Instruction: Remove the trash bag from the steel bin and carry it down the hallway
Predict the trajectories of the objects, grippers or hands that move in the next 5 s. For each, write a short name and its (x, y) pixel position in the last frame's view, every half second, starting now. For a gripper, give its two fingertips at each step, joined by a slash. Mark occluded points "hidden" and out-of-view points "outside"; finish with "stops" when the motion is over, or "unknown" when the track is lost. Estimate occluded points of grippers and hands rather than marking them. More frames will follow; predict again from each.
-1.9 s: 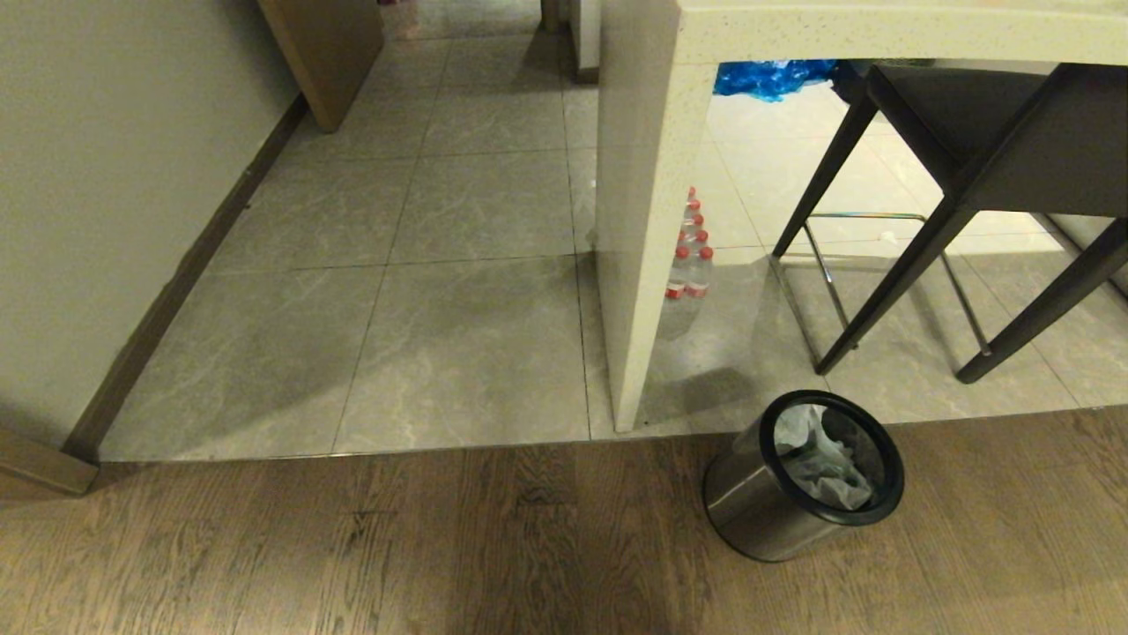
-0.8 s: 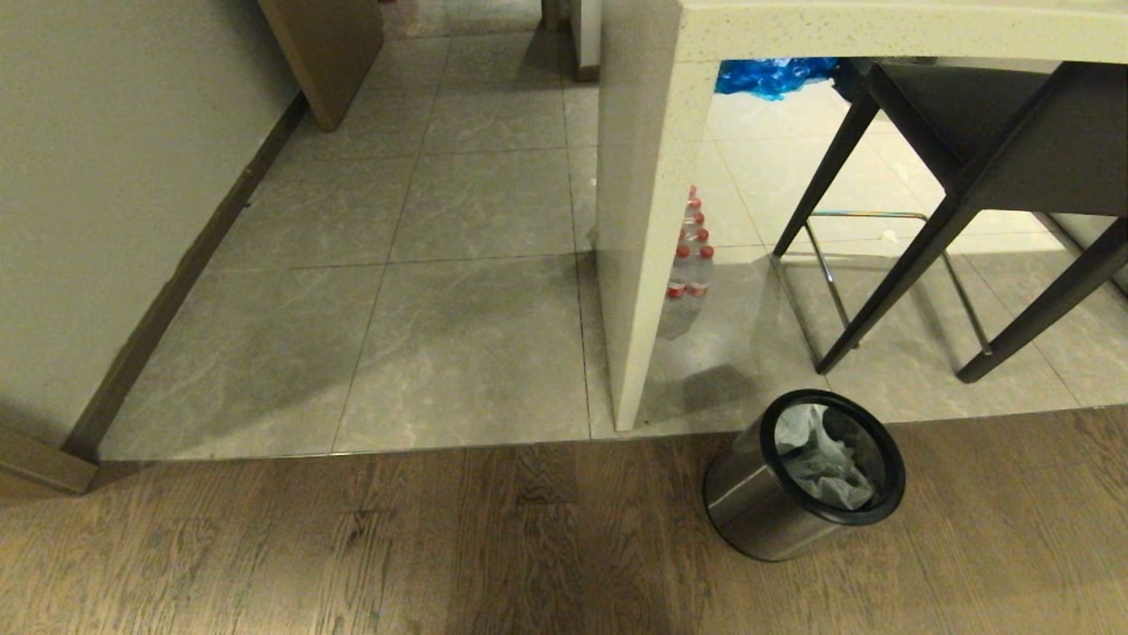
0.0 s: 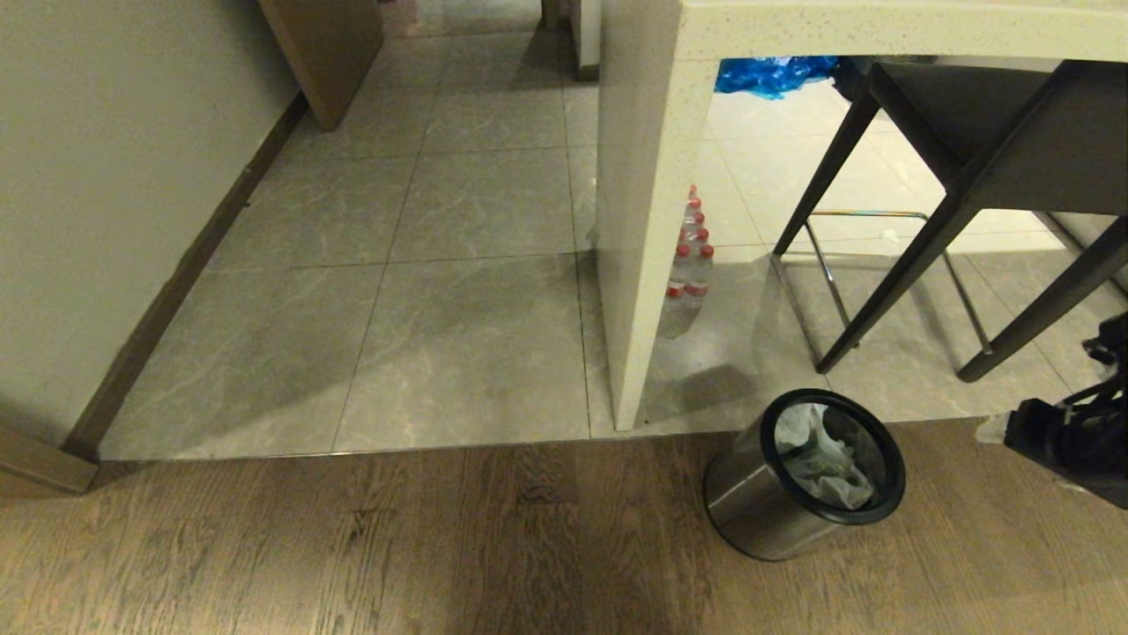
steel bin outer shell with black rim: (806, 474) (806, 474) (806, 474) (806, 474) (806, 474) (809, 471) (826, 454) (856, 415) (906, 370) (975, 367) (1048, 374)
robot's right gripper: (977, 441)/(1054, 480) (930, 452)/(1009, 491) (885, 465)/(959, 506) (866, 468)/(938, 507) (888, 483)/(910, 495) (895, 484)/(906, 490) (911, 454)/(923, 460) (948, 402)/(961, 409) (1047, 351)/(1062, 360) outside outside

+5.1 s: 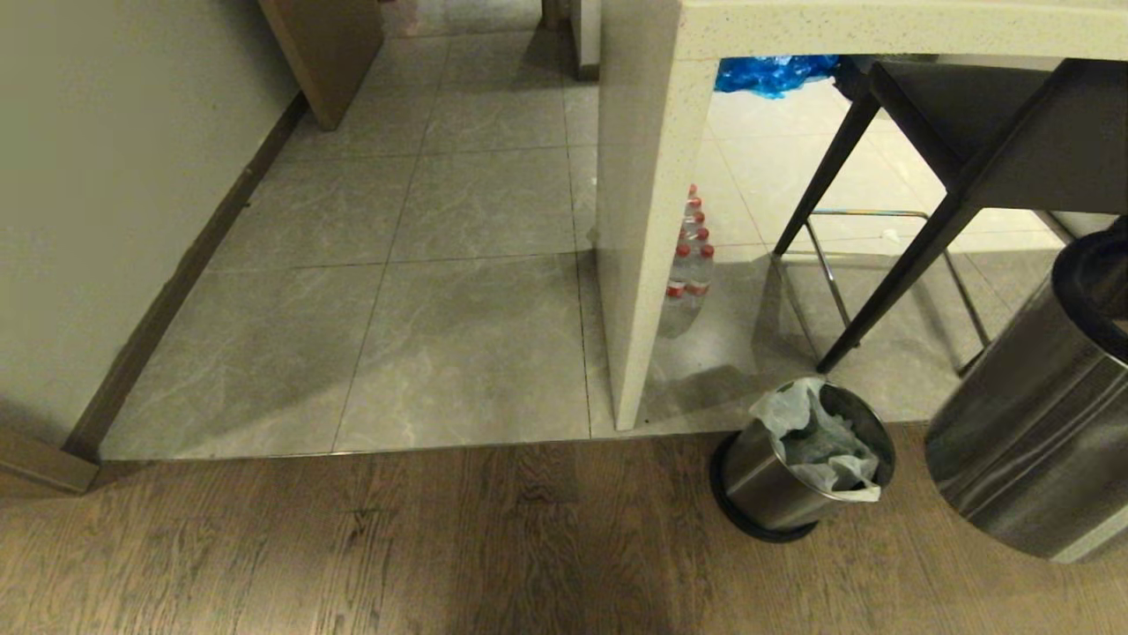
steel bin outer shell with black rim: (1075, 392) (1083, 396) (1032, 424) (1001, 457) (995, 478) (1000, 499) (1005, 508) (1011, 517) stops
robot's right gripper: outside outside outside (1100, 453)/(1112, 461) (1077, 477)/(1099, 490) (1080, 468)/outside (1046, 447)/(1096, 475) (972, 429)/(974, 430) (964, 459)/(966, 460) (972, 445)/(974, 445) (938, 457)/(940, 458)

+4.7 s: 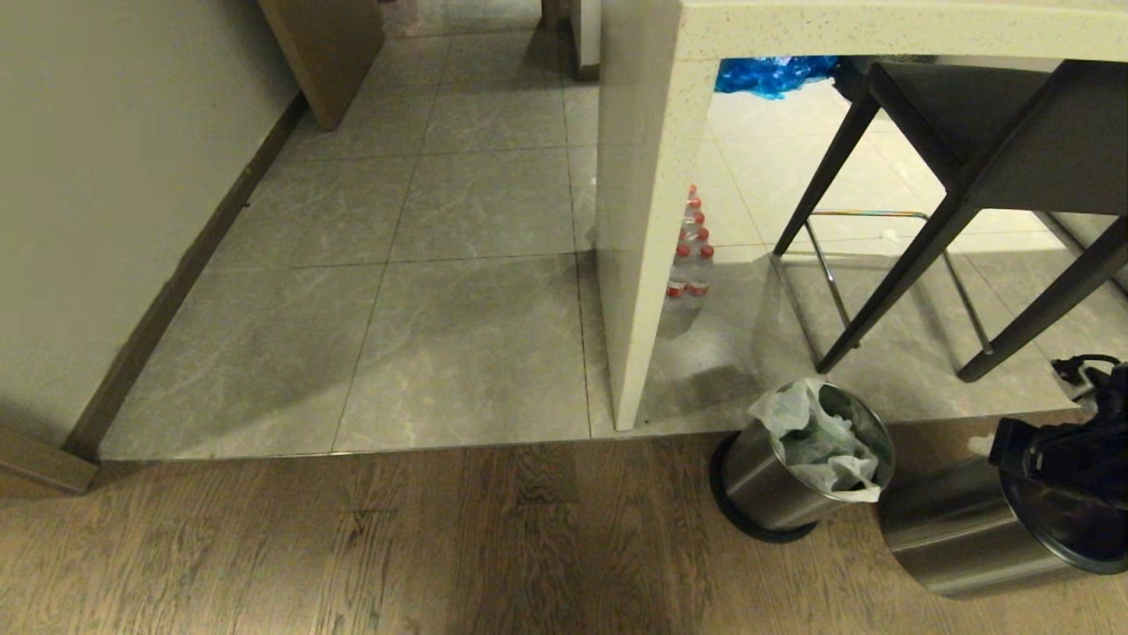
robot's right gripper: (968, 448)/(970, 449) (936, 457)/(938, 458) (936, 451)/(937, 452) (922, 447)/(923, 448) (901, 458)/(902, 458) (878, 467)/(879, 468) (852, 441)/(880, 452) (812, 429)/(855, 437) (802, 419)/(850, 420) (797, 409)/(846, 408) (792, 405)/(842, 403)

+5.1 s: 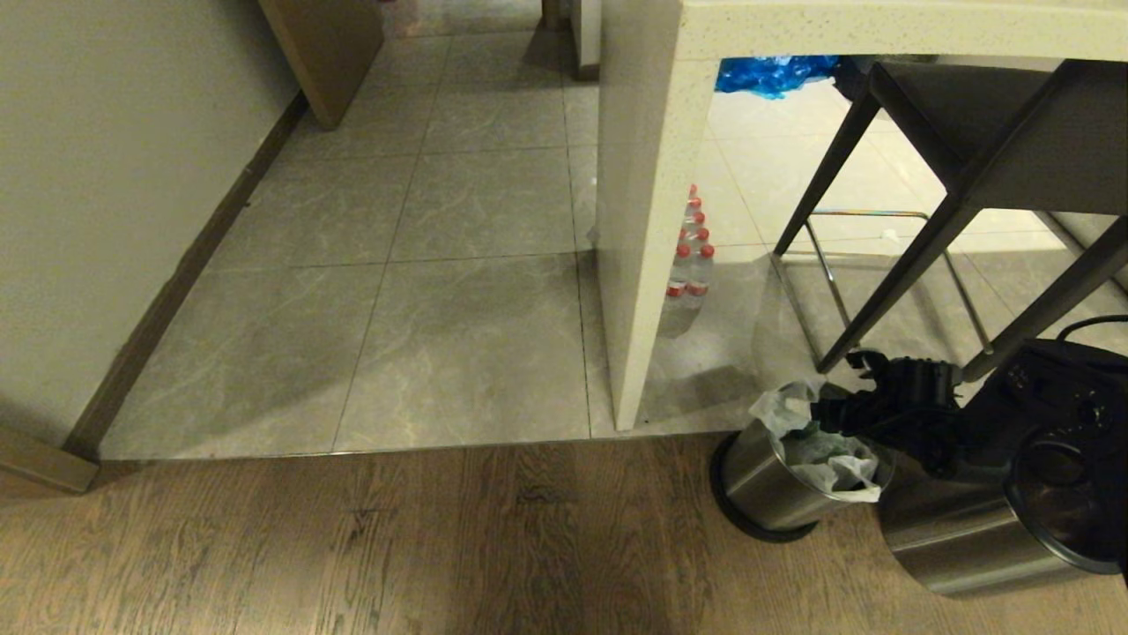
robot's right gripper: (791, 405)/(841, 403) (785, 400)/(833, 400) (780, 399)/(817, 400) (799, 397)/(800, 397) (829, 396)/(830, 396) (873, 434)/(874, 434) (838, 393)/(857, 394) (817, 369)/(857, 371) (798, 373)/(844, 376) (783, 373)/(831, 376) (792, 375)/(814, 377)

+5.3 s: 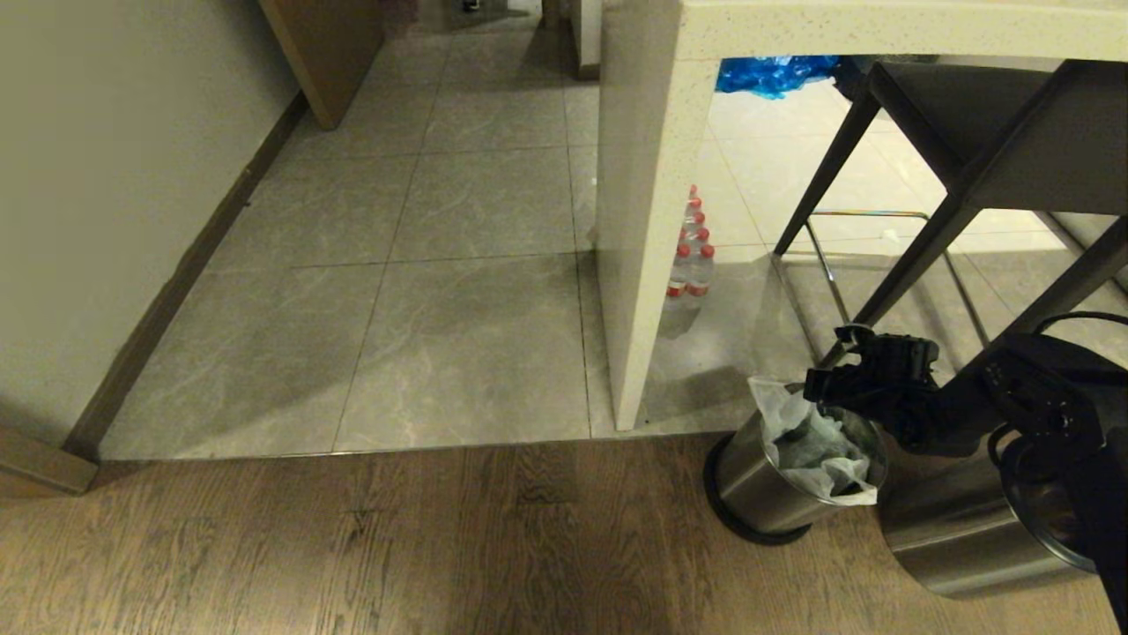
robot's right gripper: (804, 374)/(805, 374) (818, 384)/(820, 384) (839, 410)/(841, 410) (836, 437)/(838, 437) (833, 471)/(835, 471) (829, 477)/(830, 477) (814, 483)/(844, 472) (814, 493)/(857, 464) (829, 502)/(873, 462) (824, 496)/(870, 455) (812, 486)/(860, 450)

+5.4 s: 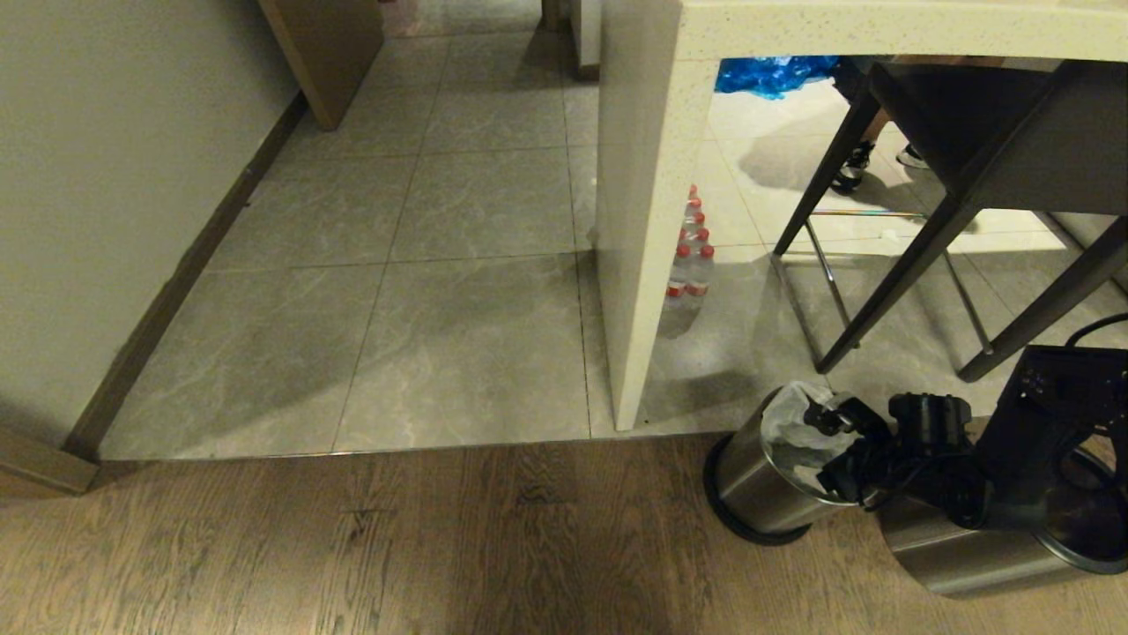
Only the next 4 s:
robot's right gripper: (801, 473)/(848, 440) (798, 469)/(845, 436) (807, 483)/(854, 447) (819, 493)/(861, 448) (821, 511)/(860, 465) (827, 507)/(867, 461) (832, 509)/(871, 463) (829, 497)/(868, 453) (821, 477)/(864, 439)

